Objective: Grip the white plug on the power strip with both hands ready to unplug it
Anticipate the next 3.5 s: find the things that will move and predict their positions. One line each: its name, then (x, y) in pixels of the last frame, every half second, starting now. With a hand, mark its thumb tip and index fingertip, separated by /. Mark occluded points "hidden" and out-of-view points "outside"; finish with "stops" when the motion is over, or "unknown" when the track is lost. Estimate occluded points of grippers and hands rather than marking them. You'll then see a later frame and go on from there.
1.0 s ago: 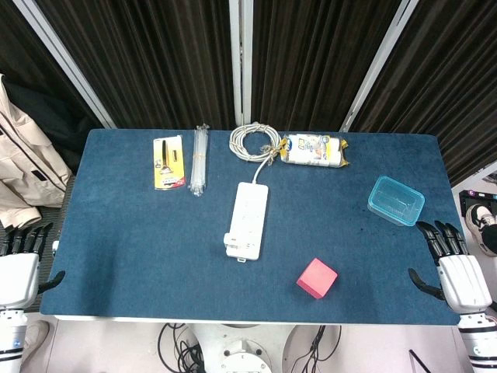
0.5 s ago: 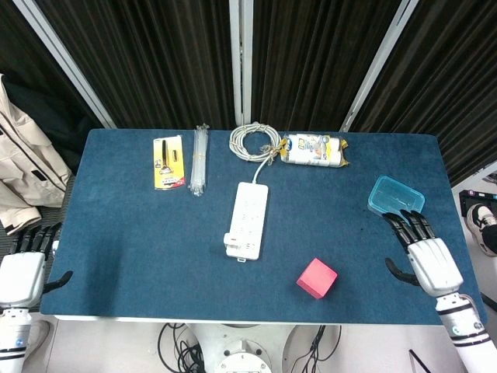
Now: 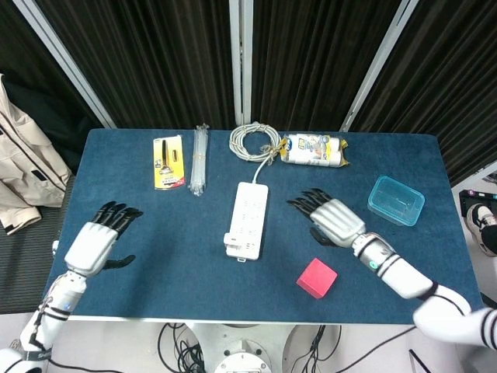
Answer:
left hand: (134, 256)/(143, 213) (193, 250)/(209, 214) (220, 255)/(240, 223) (231, 255)/(247, 233) (232, 251)/(246, 236) stops
right hand: (311, 228)/(287, 201) (274, 223)/(252, 203) (269, 223)/(247, 204) (267, 222)/(245, 203) (267, 222)/(244, 203) (267, 223)/(244, 204) (266, 225)/(245, 207) (267, 227)/(246, 209)

